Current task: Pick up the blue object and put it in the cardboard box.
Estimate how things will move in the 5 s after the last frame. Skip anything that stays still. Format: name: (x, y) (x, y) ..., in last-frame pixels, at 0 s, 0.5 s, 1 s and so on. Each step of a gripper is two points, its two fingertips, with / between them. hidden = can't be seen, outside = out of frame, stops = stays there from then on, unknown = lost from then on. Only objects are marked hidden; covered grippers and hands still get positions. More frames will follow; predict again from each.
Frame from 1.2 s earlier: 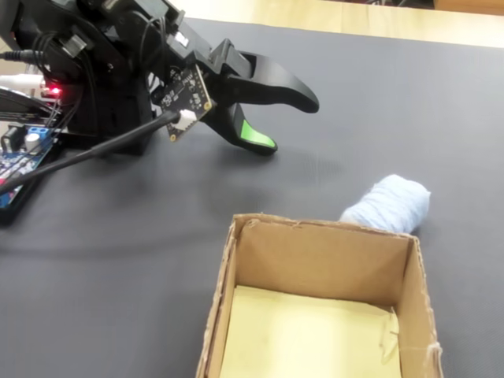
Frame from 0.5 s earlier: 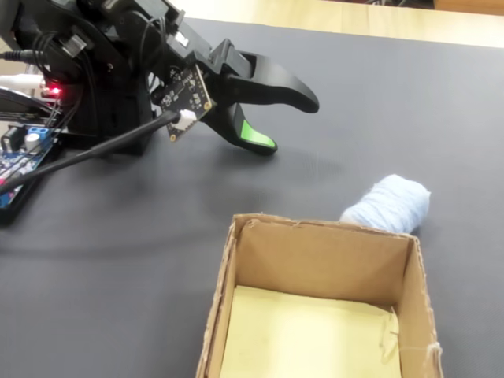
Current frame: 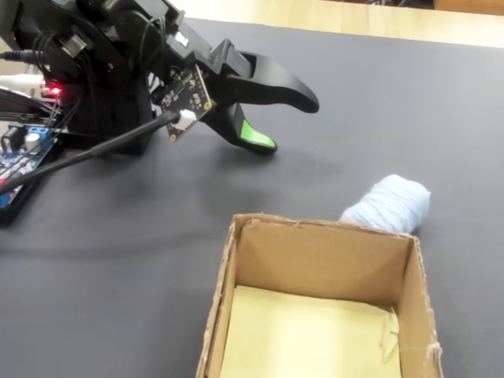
light blue yarn spool: (384, 212) (384, 212) (384, 212) (384, 212) (384, 212) (383, 216) (419, 161) (379, 198) (348, 274) (324, 352) (324, 352)
black robot gripper: (274, 149)/(315, 109) (274, 149)/(315, 109) (314, 147)/(363, 113) (354, 146)/(412, 117) (361, 194)/(422, 191) (366, 213)/(414, 224) (395, 164)/(453, 154) (363, 198)/(416, 191) (358, 198)/(411, 174) (365, 183)/(421, 135) (328, 149)/(373, 99)

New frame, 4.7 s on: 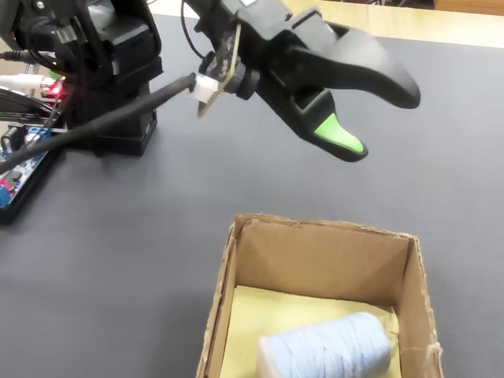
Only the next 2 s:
black robot gripper: (363, 154)/(415, 103) (305, 146)/(346, 96) (274, 156)/(317, 113) stops

